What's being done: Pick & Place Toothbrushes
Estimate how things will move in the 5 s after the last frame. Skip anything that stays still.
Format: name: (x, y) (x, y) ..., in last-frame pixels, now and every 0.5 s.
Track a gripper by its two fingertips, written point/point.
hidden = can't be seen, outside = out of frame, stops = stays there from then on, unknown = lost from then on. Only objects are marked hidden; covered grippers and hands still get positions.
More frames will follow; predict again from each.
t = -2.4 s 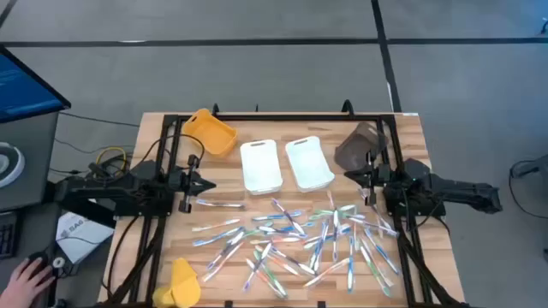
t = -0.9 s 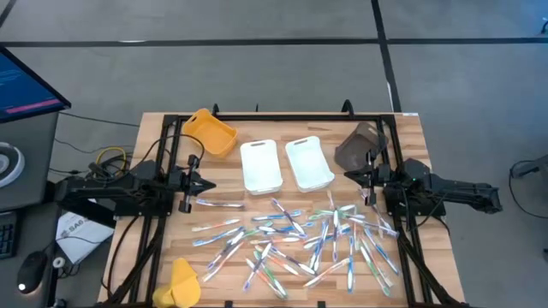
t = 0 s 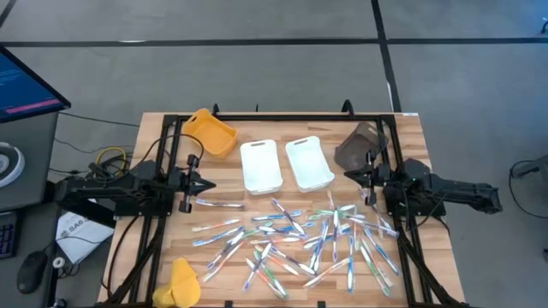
robot's left gripper: (217, 186)/(217, 186) (212, 181)/(212, 181) (211, 181)/(211, 181) (222, 184)/(222, 186) (224, 182)/(223, 187) (224, 181)/(223, 187) (227, 183)/(226, 188) stops
robot's right gripper: (343, 174)/(343, 174) (347, 175)/(347, 175) (362, 173)/(362, 167) (327, 164)/(330, 154) (296, 191)/(298, 177) (282, 205)/(285, 192) (279, 209)/(284, 197) (277, 209)/(282, 198) stops

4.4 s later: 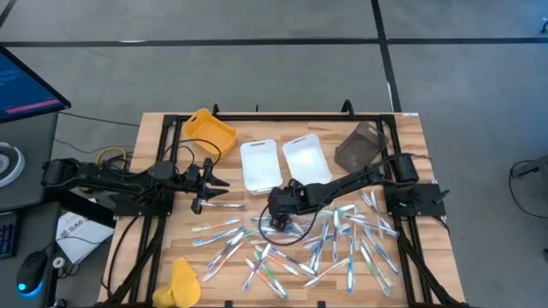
purple toothbrush: (289, 217) (290, 217) (293, 215) (296, 213) (298, 213) (299, 213) hidden (320, 192) (320, 184) (319, 174) (319, 164)
robot's right gripper: (275, 211)/(280, 199) (274, 209)/(280, 198) (275, 207)/(280, 197) (278, 200)/(278, 200) (273, 201)/(273, 201) (287, 202)/(287, 202) (319, 210)/(320, 210) (322, 191)/(322, 191) (314, 182)/(314, 182) (299, 178)/(299, 178) (305, 145)/(305, 145)

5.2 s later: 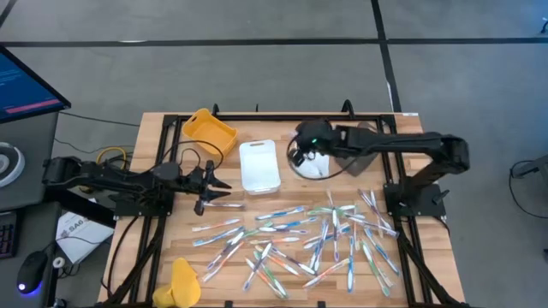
robot's right gripper: (293, 139)/(293, 139) (299, 137)/(299, 137) (303, 139)/(303, 139) (301, 144)/(304, 143) (300, 149)/(308, 142) (318, 187)/(325, 178) (322, 208)/(326, 198) (322, 211)/(325, 202) stops

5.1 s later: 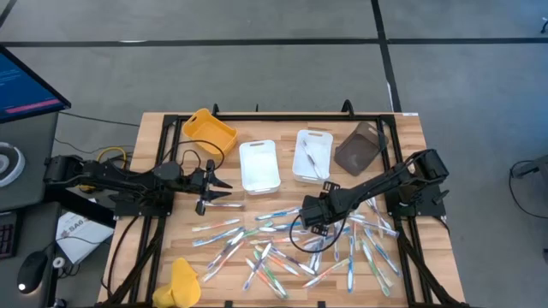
green toothbrush: (339, 214) (339, 214) (339, 213) (339, 212) (339, 208) (347, 194) (354, 173) (364, 150) (359, 145) (361, 154) (366, 166)
dark brown plastic basket: (360, 149) (360, 149) (360, 149) (360, 149) (360, 149) (360, 149) (360, 149) (360, 149) (360, 149) (362, 155) (365, 164)
robot's right gripper: (319, 212)/(321, 203) (320, 211)/(322, 204) (321, 205)/(321, 204) (319, 205)/(319, 204) (314, 197)/(314, 196) (324, 176)/(325, 175) (338, 150)/(338, 149) (358, 127)/(359, 127) (356, 119)/(357, 119) (351, 137)/(352, 137) (365, 145)/(367, 145)

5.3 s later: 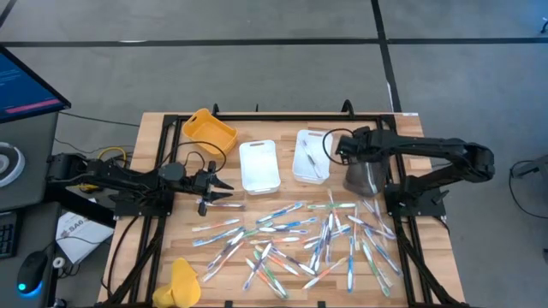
green toothbrush: (370, 173) (366, 173) (360, 165) (356, 162) stops
blue toothbrush: (280, 212) (280, 212) (280, 212) (280, 212) (280, 212) (280, 212) (280, 212) (280, 212) (281, 213) (279, 203) (286, 199)
dark brown plastic basket: (367, 170) (367, 170) (362, 163) (360, 159) stops
robot's right gripper: (363, 151)/(365, 150) (358, 155)/(360, 154) (348, 145)/(350, 144) (347, 143)/(356, 138) (320, 157)/(328, 147) (285, 192)/(286, 179) (283, 212)/(282, 200) (288, 216)/(286, 205) (290, 214)/(289, 208) (284, 204)/(284, 203) (297, 195)/(297, 195)

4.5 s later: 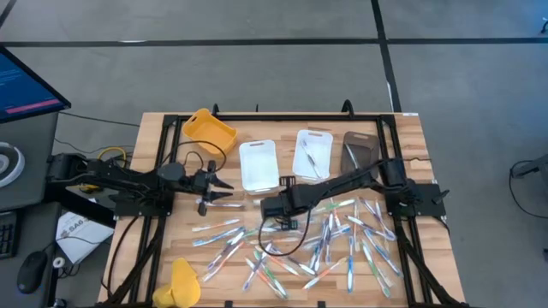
blue toothbrush: (279, 203) (286, 199) (293, 191) (299, 174) (298, 175) (297, 171) (295, 175) (293, 175) (292, 175) (282, 173) (266, 169)
robot's left gripper: (234, 189)/(233, 194) (233, 192)/(231, 197) (248, 188)/(245, 205) (270, 174)/(270, 193) (283, 168)/(284, 187) (282, 166)/(284, 185) (282, 170)/(283, 188) (282, 165)/(283, 184) (282, 168)/(283, 182) (283, 177)/(283, 178) (282, 179)/(282, 181)
robot's right gripper: (284, 204)/(284, 203) (297, 195)/(297, 195) (299, 192)/(299, 192) (307, 175)/(307, 175) (306, 174)/(306, 174) (301, 176)/(301, 176) (301, 181)/(301, 181) (300, 178)/(300, 178) (300, 178)/(300, 178) (299, 180)/(300, 178) (303, 189)/(312, 177)

